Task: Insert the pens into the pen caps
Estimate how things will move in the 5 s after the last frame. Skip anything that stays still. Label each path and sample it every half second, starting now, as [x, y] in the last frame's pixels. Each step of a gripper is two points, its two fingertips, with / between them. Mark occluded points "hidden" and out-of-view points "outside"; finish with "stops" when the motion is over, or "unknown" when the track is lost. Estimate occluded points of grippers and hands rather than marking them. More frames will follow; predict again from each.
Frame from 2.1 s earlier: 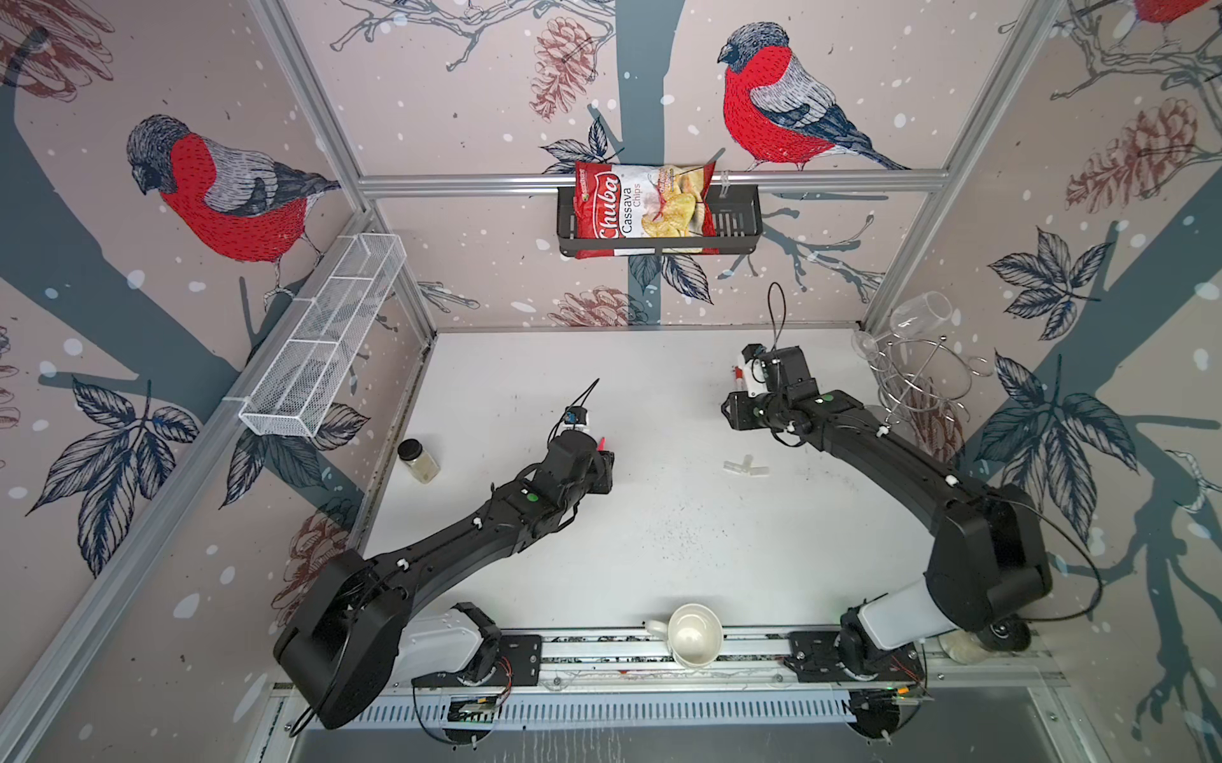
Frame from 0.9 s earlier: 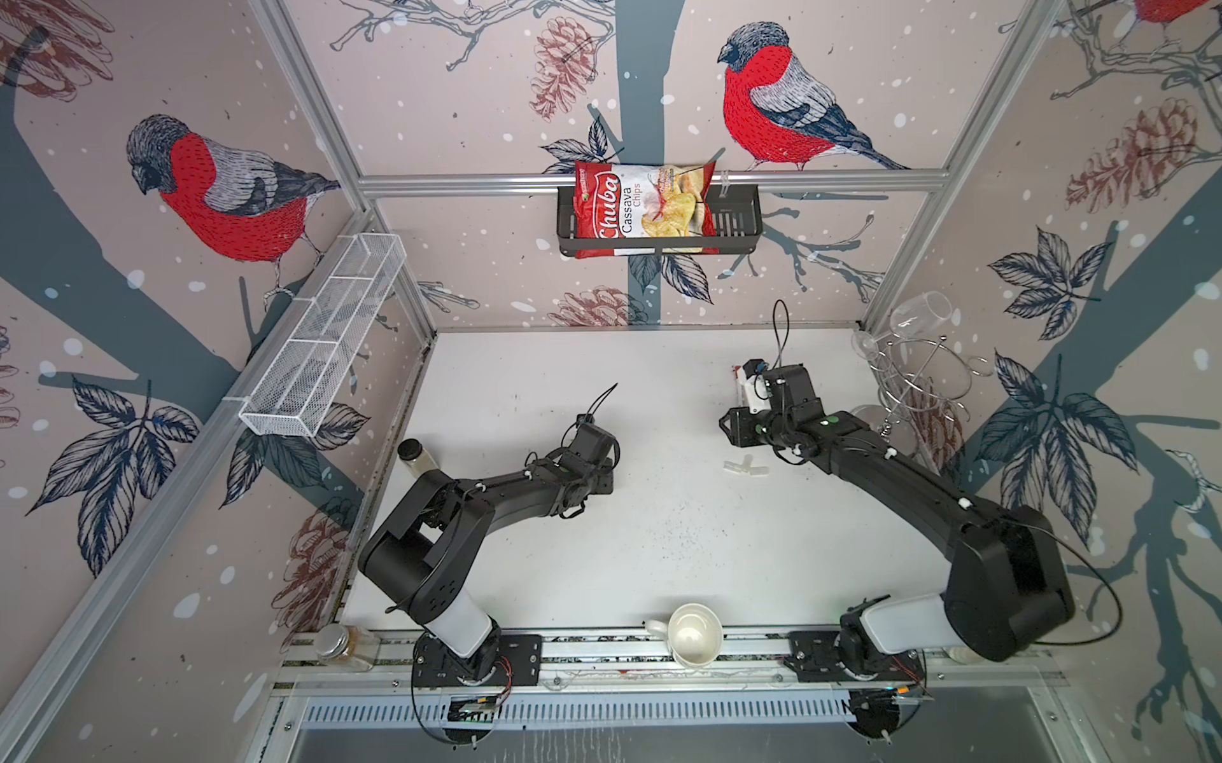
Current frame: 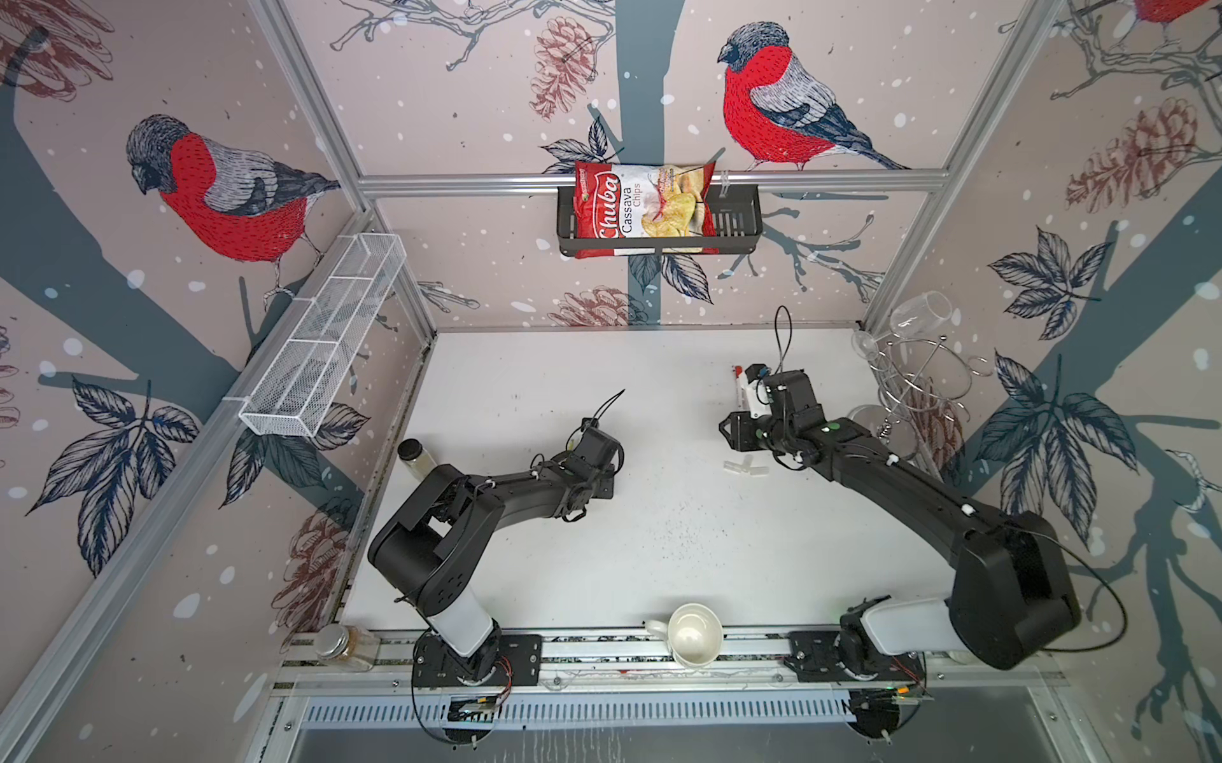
pink highlighter pen: hidden [627, 458] [647, 451] [655, 453] [657, 456] [655, 454] [651, 460] [651, 460] [646, 460] stops
robot's left gripper: [594, 476]/[599, 476] [621, 476]/[626, 477] [639, 470]/[644, 472] [648, 473]/[653, 475] [651, 474]/[656, 476] [652, 472]/[663, 478] [652, 474]/[662, 479] [653, 476]/[658, 478] [649, 476]/[654, 479] stops
robot's right gripper: [720, 427]/[739, 426] [698, 446]/[716, 442] [668, 458]/[680, 452] [654, 454]/[664, 450] [651, 450]/[653, 449] [649, 449]/[651, 448] [645, 455]/[648, 453] [644, 457]/[647, 455] [652, 447]/[665, 442] [736, 449]/[757, 457] [743, 466]/[763, 478]

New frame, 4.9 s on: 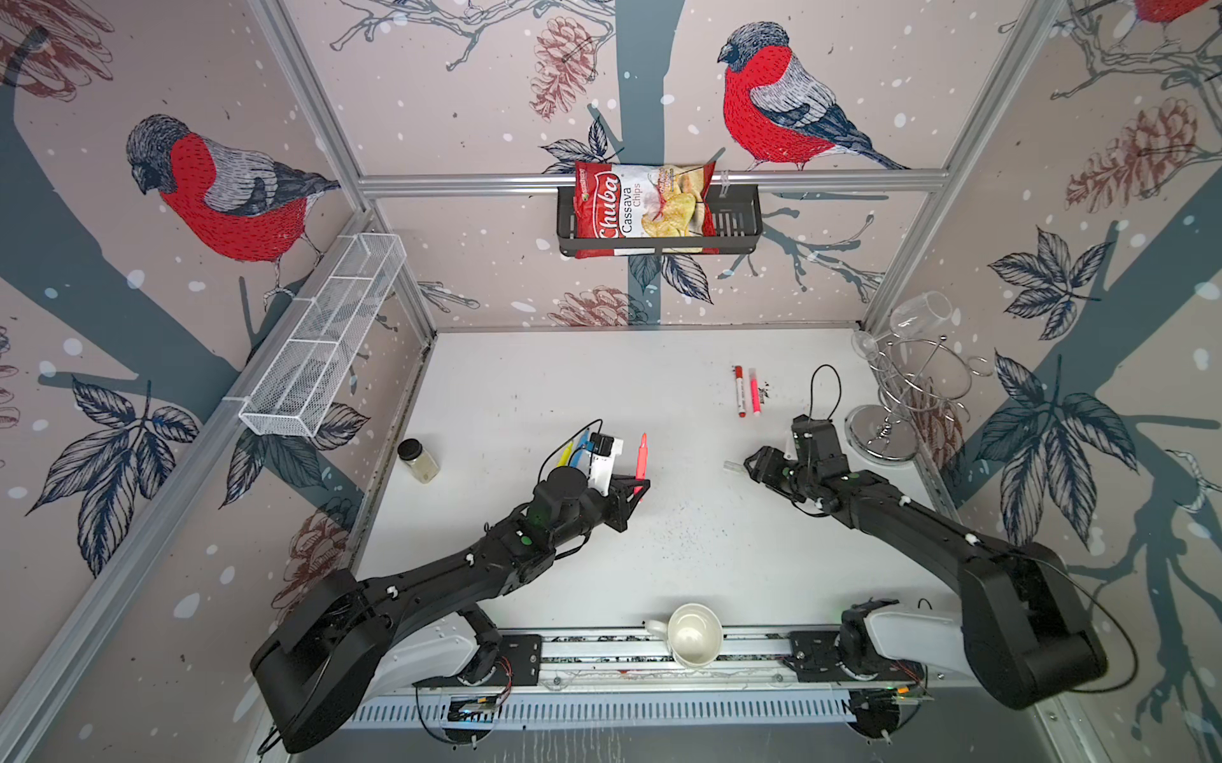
clear pen cap: hidden hidden hidden hidden hidden [758, 471] [758, 471] [758, 471] hidden [737, 431] [727, 422]
robot's left gripper: [643, 481]/[649, 483] [640, 481]/[646, 484] [639, 482]/[644, 485] [639, 483]/[644, 485] [638, 483]/[643, 485] [637, 479]/[642, 482] [635, 482]/[640, 484] [635, 482]/[640, 484] [634, 481]/[640, 484] [637, 483]/[642, 486] [667, 496]/[672, 499]
robot's right gripper: [746, 463]/[767, 475] [724, 467]/[744, 478] [722, 460]/[744, 470] [727, 463]/[750, 472] [745, 466]/[769, 476] [758, 443]/[782, 453] [763, 460]/[782, 465] [764, 468]/[779, 471] [768, 471]/[775, 472] [745, 445]/[750, 445] [726, 419]/[729, 418]

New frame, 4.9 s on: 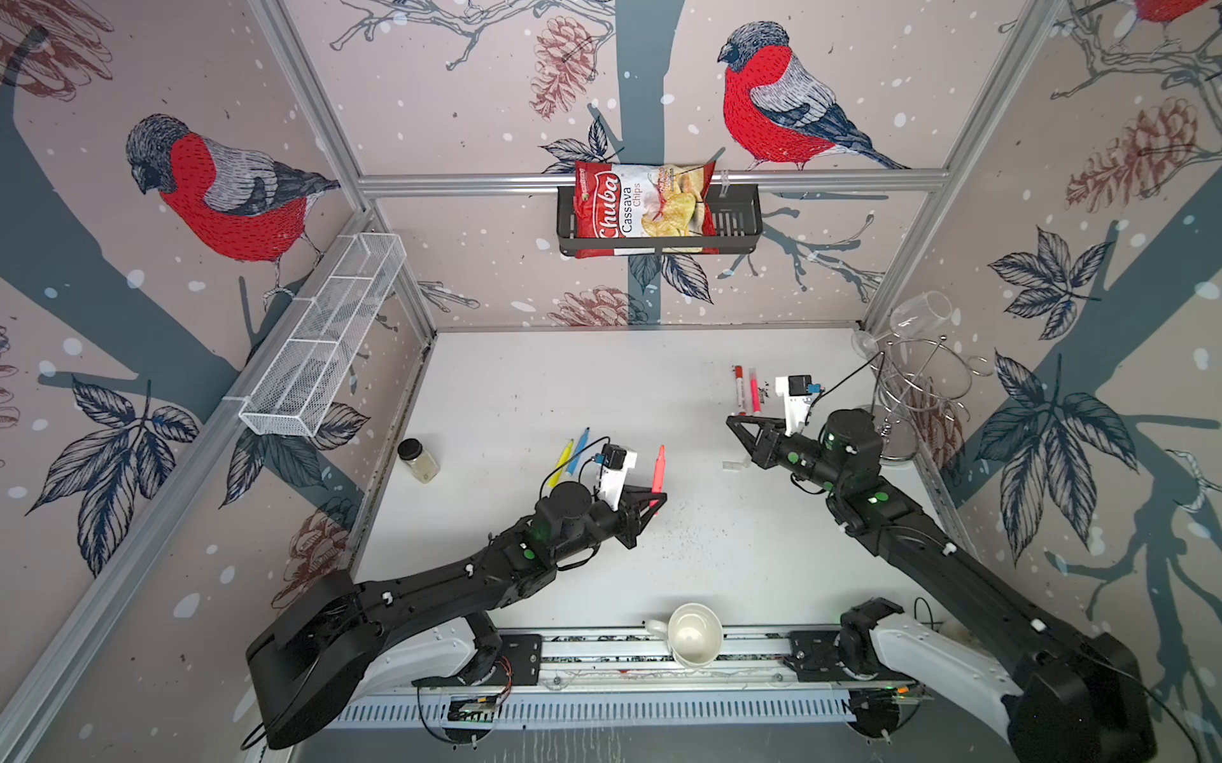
pink highlighter pen: [659, 473] [680, 473] [693, 472] [695, 471] [692, 471] [690, 473] [689, 472] [684, 458] [678, 456] [672, 462] [678, 467]
clear pen cap: [729, 422] [713, 425] [702, 428] [697, 431] [694, 438] [692, 444] [690, 444] [684, 431] [676, 429] [672, 435] [680, 441]
robot's left gripper: [660, 493]/[665, 497] [690, 496]/[694, 500] [695, 494]/[699, 498] [697, 492]/[701, 496] [696, 491]/[701, 495] [693, 491]/[698, 495] [693, 488]/[697, 492] [691, 478]/[695, 482] [685, 475]/[689, 479] [680, 483]/[684, 487] [684, 486]/[688, 490]
robot's right gripper: [729, 420]/[732, 419] [710, 422]/[712, 420] [702, 428]/[703, 425] [699, 428]/[700, 426] [694, 434]/[696, 432] [690, 440]/[692, 438] [688, 442]/[689, 439] [686, 451]/[687, 446] [696, 456]/[700, 445] [705, 416]/[715, 402] [663, 433]/[673, 416]

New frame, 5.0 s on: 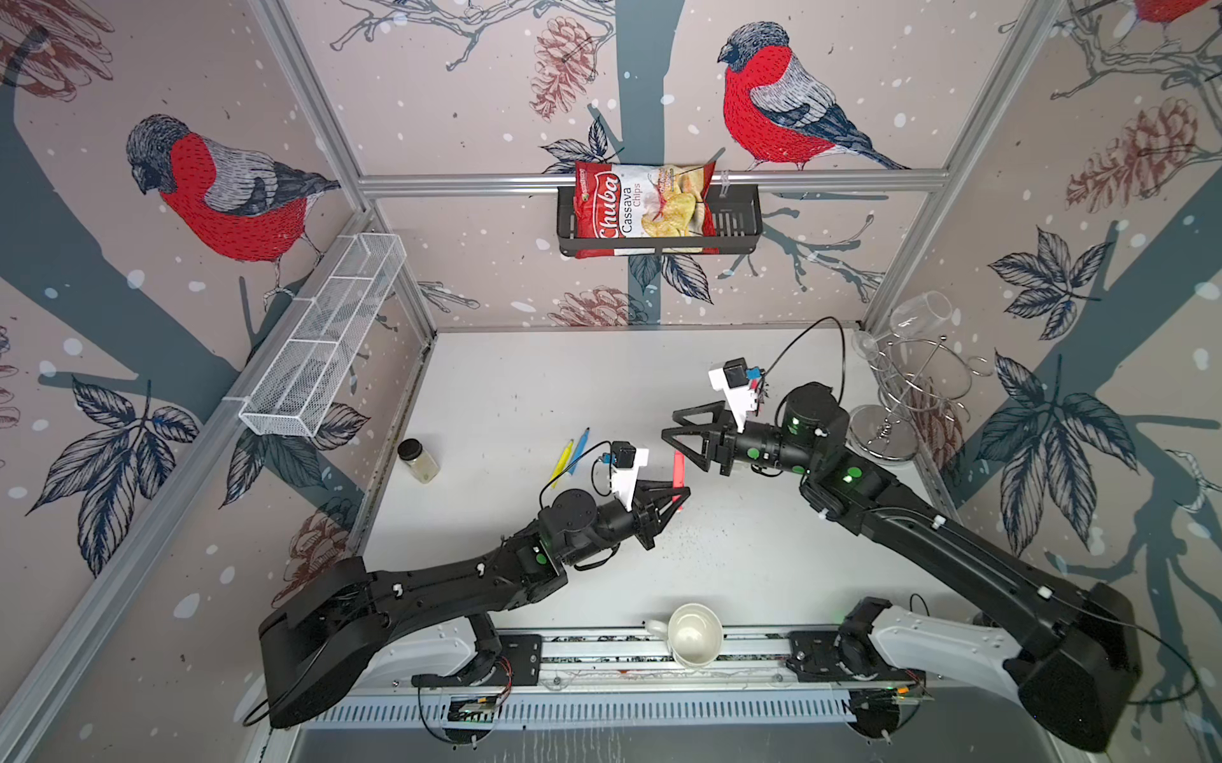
pink highlighter pen: [678, 467] [680, 467] [674, 479] [669, 491] [659, 481] [649, 469] [650, 464] [654, 461] [663, 451] [704, 407] [709, 394]
clear pen cap: [680, 441] [680, 441] [676, 452] [673, 464] [660, 455] [645, 442] [647, 438] [650, 434] [659, 421] [704, 380] hidden
robot's left gripper: [684, 486]/[688, 490] [685, 486]/[690, 490] [682, 491]/[687, 495] [674, 503]/[677, 507] [669, 491]/[673, 495] [657, 483]/[661, 487] [661, 481]/[666, 485] [661, 480]/[665, 484] [653, 476]/[669, 487] [640, 480]/[656, 491] [629, 482]/[645, 492]
robot's right gripper: [663, 433]/[673, 416] [661, 436]/[666, 428] [660, 445]/[662, 441] [655, 462]/[657, 458] [652, 458]/[659, 449] [661, 461]/[675, 444] [643, 475]/[648, 469] [644, 472]/[648, 467] [653, 455]/[658, 451] [699, 403]/[704, 403] [701, 393]/[706, 393]

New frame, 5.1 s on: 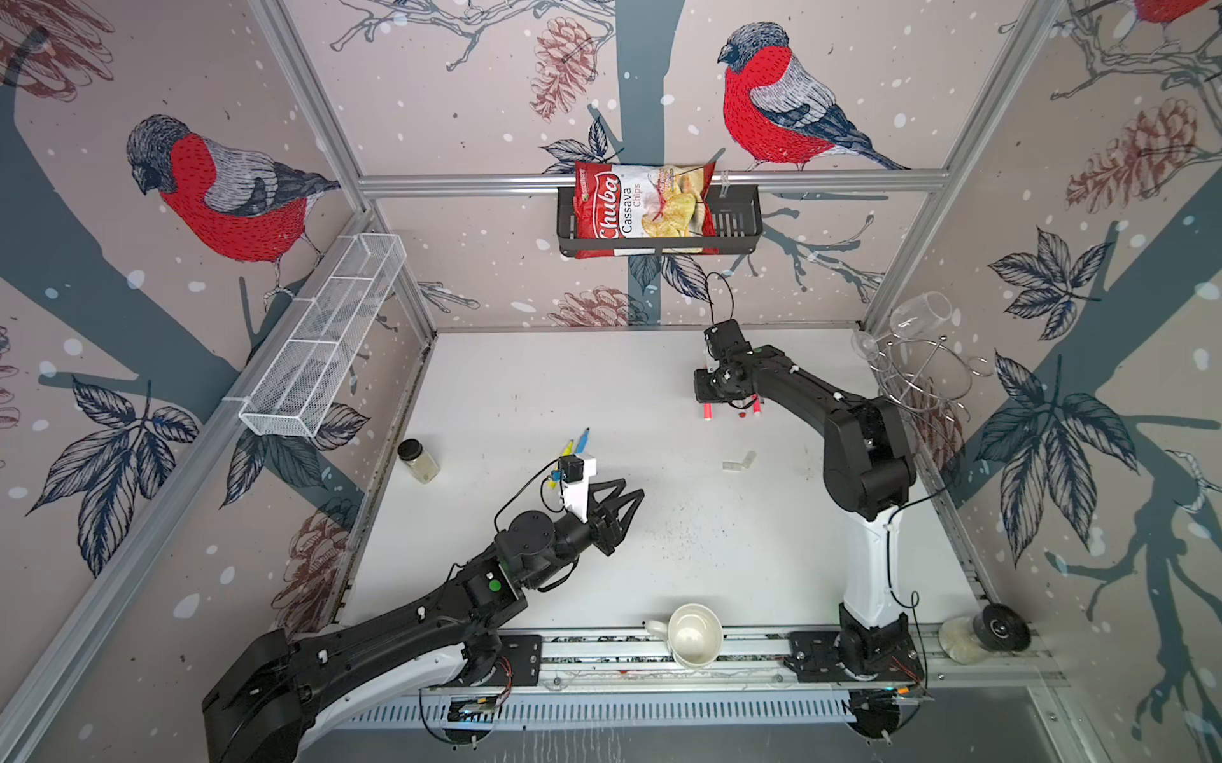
pink highlighter pen: [708, 393] [719, 390] [729, 389] [730, 389] [717, 389] [717, 389] [720, 389] [730, 389] [742, 389] stops
robot's left gripper: [626, 482]/[642, 492] [620, 484]/[636, 494] [619, 484]/[635, 494] [620, 482]/[637, 492] [619, 481]/[636, 491] [613, 480]/[630, 490] [613, 482]/[630, 491] [612, 482]/[629, 492] [614, 481]/[631, 491] [610, 475]/[628, 483] [580, 464]/[602, 465]
robot's right gripper: [701, 393]/[707, 393] [714, 390]/[720, 389] [726, 389]/[732, 389] [727, 386]/[737, 386] [714, 386]/[725, 386] [695, 389]/[706, 389] [704, 390]/[715, 390] [723, 391]/[733, 390] [730, 385]/[741, 384] [722, 379]/[734, 378] [712, 383]/[729, 382]

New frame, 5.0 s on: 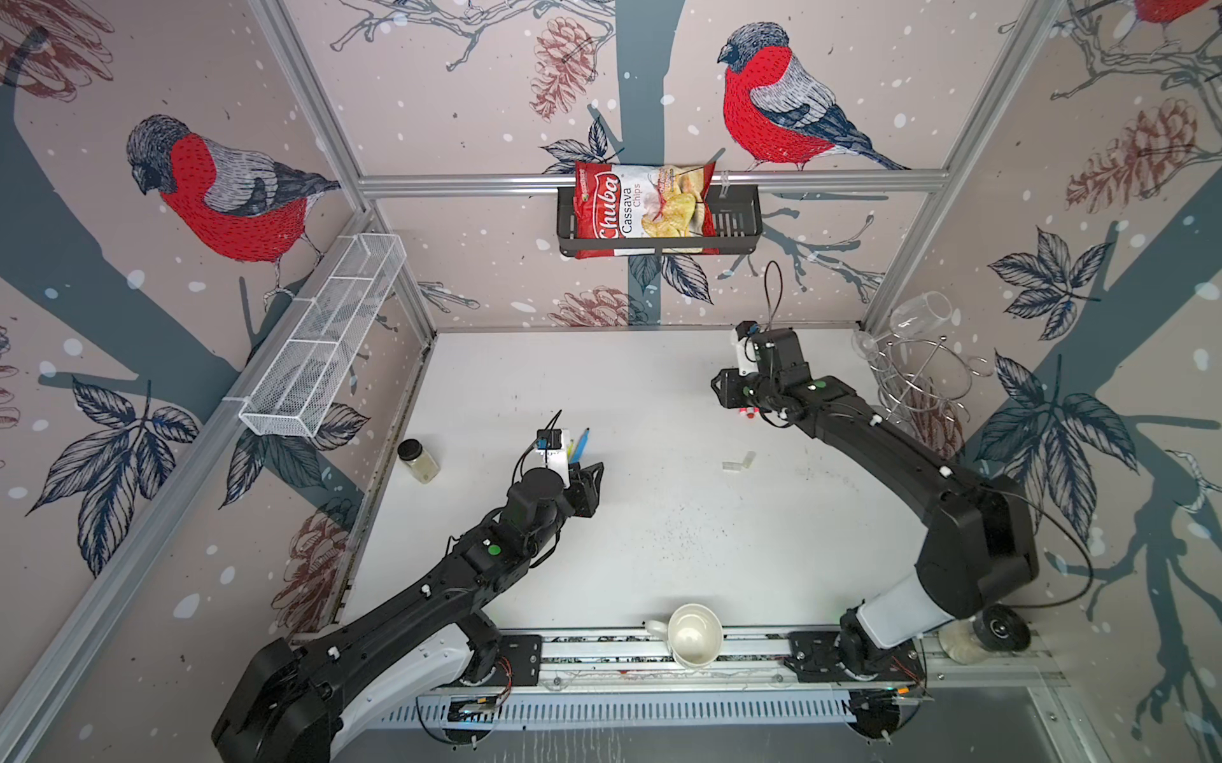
robot's left gripper: [580, 464]/[602, 465] [549, 462]/[569, 458] [543, 472]/[562, 467] [541, 478]/[561, 473] [543, 478]/[561, 474] [546, 473]/[560, 470] [550, 474]/[563, 471] [555, 470]/[567, 467] [559, 467]/[564, 466] [558, 468]/[564, 467] [584, 461]/[589, 462]
robot's right gripper: [712, 383]/[729, 382] [723, 407]/[741, 404] [727, 413]/[746, 412] [728, 417]/[746, 416] [731, 420]/[749, 419] [735, 420]/[753, 419] [734, 417]/[752, 416] [736, 417]/[753, 417] [738, 416]/[755, 416] [732, 418]/[750, 417] [683, 448]/[695, 442]

